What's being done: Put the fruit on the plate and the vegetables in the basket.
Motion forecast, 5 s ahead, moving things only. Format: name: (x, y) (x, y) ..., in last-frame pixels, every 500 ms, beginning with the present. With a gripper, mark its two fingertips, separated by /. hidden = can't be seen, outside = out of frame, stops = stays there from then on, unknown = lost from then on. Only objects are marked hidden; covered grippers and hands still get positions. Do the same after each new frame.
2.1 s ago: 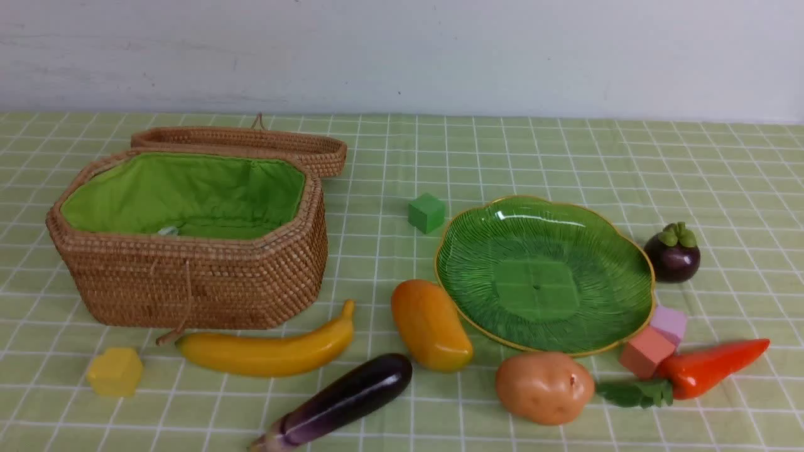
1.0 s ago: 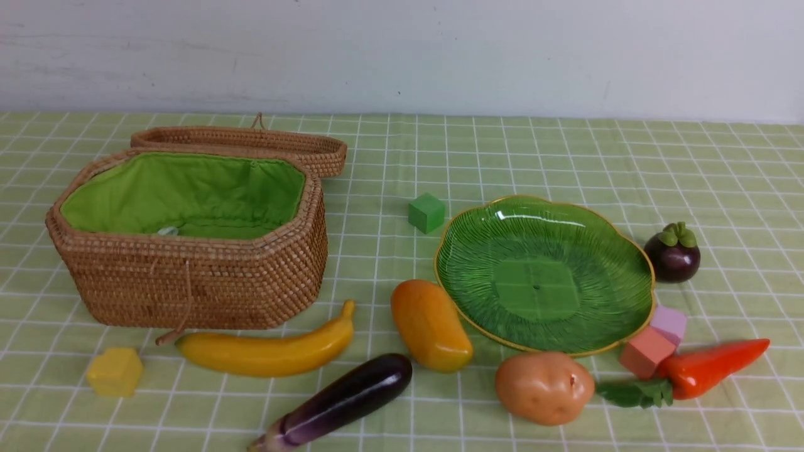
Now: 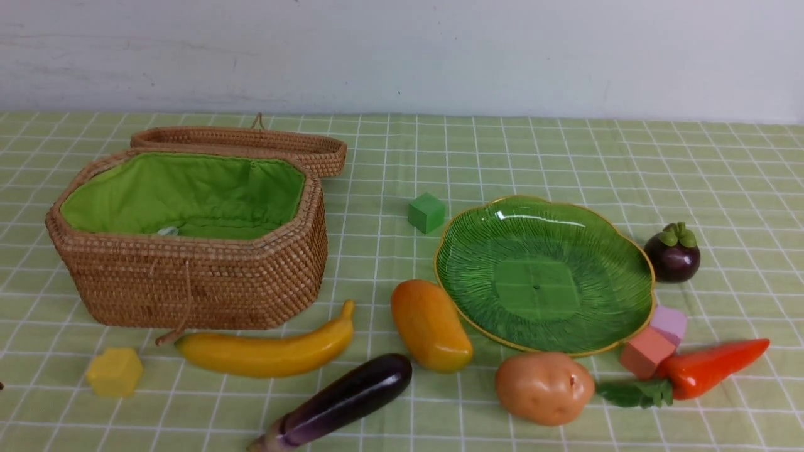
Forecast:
purple eggplant: (338, 402) (338, 402) (338, 402) (338, 402) (338, 402) (338, 403) (336, 400) (303, 334) (223, 152) (203, 178) (209, 234)
robot's left gripper: outside (85, 380)/(85, 380) (153, 369)/(153, 369) (233, 416)/(233, 416) (318, 405)/(332, 425) (316, 392)/(344, 432) (323, 410)/(343, 438) (301, 348)/(326, 380) (202, 151)/(228, 180) (170, 142)/(195, 185) (153, 145)/(210, 174)

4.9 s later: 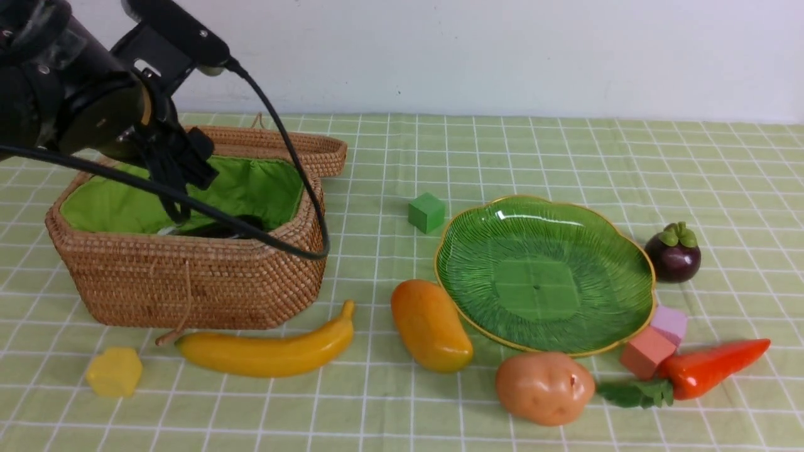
yellow banana: (268, 350) (268, 350) (268, 350) (268, 350) (266, 360) (252, 384) (400, 315) (546, 256) (554, 270) (538, 288) (534, 291)
robot's left gripper: (131, 119)/(191, 161) (317, 389)/(317, 389) (325, 344)/(343, 387) (319, 323)/(339, 368) (317, 338)/(337, 379) (301, 384)/(320, 411) (407, 289)/(432, 319) (596, 229)/(618, 255) (578, 233)/(615, 275) (553, 233)/(562, 238) (469, 326)/(469, 326)

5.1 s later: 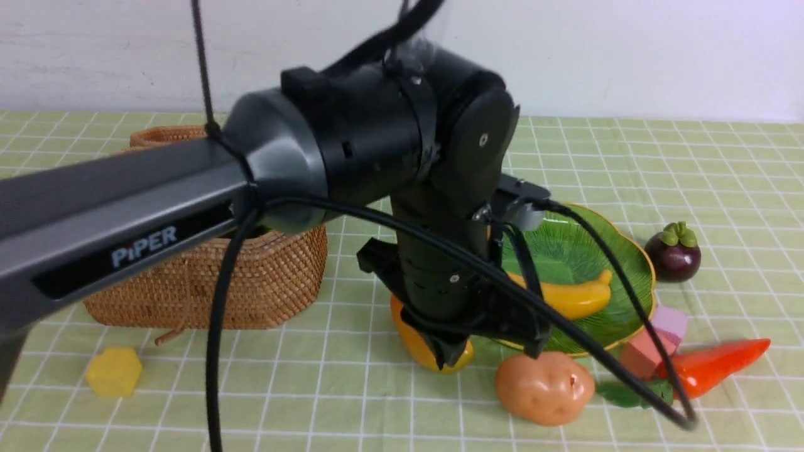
orange mango: (431, 325) (431, 325) (417, 326) (410, 294) (435, 259) (489, 249) (533, 241) stops
robot's left gripper: (450, 351)/(452, 351) (401, 326)/(466, 328) (400, 336)/(462, 338) (363, 339)/(411, 349) (476, 222)/(525, 247) (530, 232)/(572, 260) (521, 203)/(568, 235) (441, 101)/(441, 101) (204, 336)/(204, 336) (42, 378)/(42, 378) (43, 379)/(43, 380)
robot's right gripper: outside outside outside outside outside outside outside outside (735, 334)/(754, 316) (565, 403)/(584, 347) (535, 417)/(547, 354)

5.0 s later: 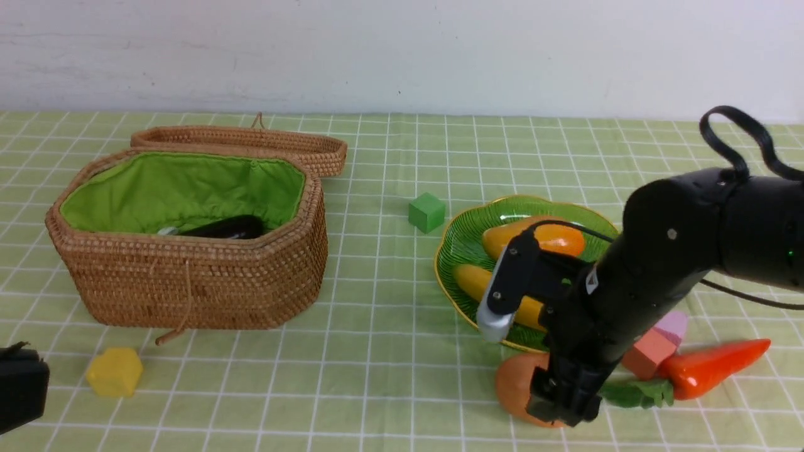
brown potato: (544, 388) (540, 409) (487, 344) (430, 273) (247, 161) hidden hidden hidden hidden hidden hidden
orange carrot with green leaves: (692, 373) (692, 373) (692, 373) (692, 373) (692, 373) (692, 373) (692, 373) (692, 373) (697, 377) (705, 382) (712, 388)
robot's left gripper: (43, 379)/(43, 380) (42, 383)/(42, 383) (39, 397)/(39, 397) outside outside outside outside outside outside outside outside
robot's right gripper: (536, 414)/(549, 352) (530, 442)/(533, 381) (531, 437)/(538, 377) (420, 305)/(454, 259) (197, 152)/(240, 118) (186, 172)/(234, 133) (283, 137)/(299, 128) (524, 124)/(524, 124) (781, 360)/(799, 362) (700, 339)/(762, 373) (688, 364)/(740, 392)

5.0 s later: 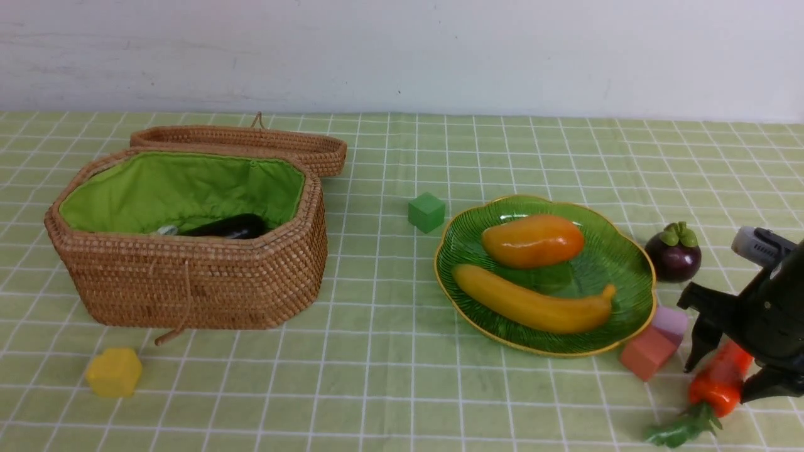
orange carrot with green leaves: (712, 388) (710, 389) (710, 390) (680, 317) (650, 244) (445, 149) (226, 127) (216, 199) (204, 215) stops
robot's left gripper: outside outside outside outside (36, 434)/(36, 434) outside outside outside outside (18, 290)/(18, 291) (30, 313)/(30, 313)
robot's right gripper: (688, 364)/(740, 392) (691, 365)/(734, 388) (691, 375)/(731, 393) (733, 358)/(779, 375) (706, 258)/(753, 271) (384, 127)/(424, 121) (196, 108)/(232, 95) (194, 152)/(248, 124) (374, 62)/(377, 60) (677, 126)/(677, 126) (678, 232)/(720, 241)

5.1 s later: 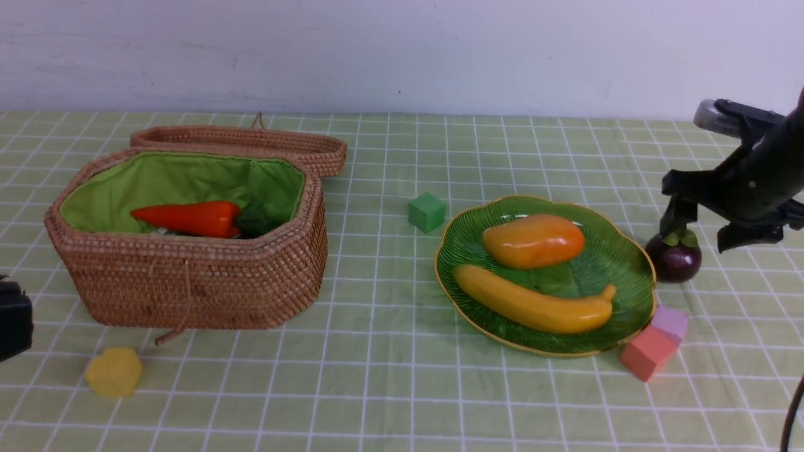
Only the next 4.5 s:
dark purple mangosteen: (672, 254) (674, 255) (679, 258) (683, 227) (671, 211) (637, 231) (603, 250) (603, 254) stops
robot's left gripper: (30, 313)/(30, 314) (31, 315)/(31, 315) (31, 315)/(31, 316) (31, 315)/(31, 316) (38, 326)/(39, 328) (53, 356)/(54, 359) (52, 367)/(53, 370) outside outside outside
robot's right gripper: (662, 229)/(715, 242) (646, 234)/(693, 248) (652, 245)/(696, 257) (655, 242)/(699, 253) (599, 192)/(644, 198) (567, 234)/(612, 238) (584, 193)/(633, 197) (779, 217)/(779, 217) outside outside

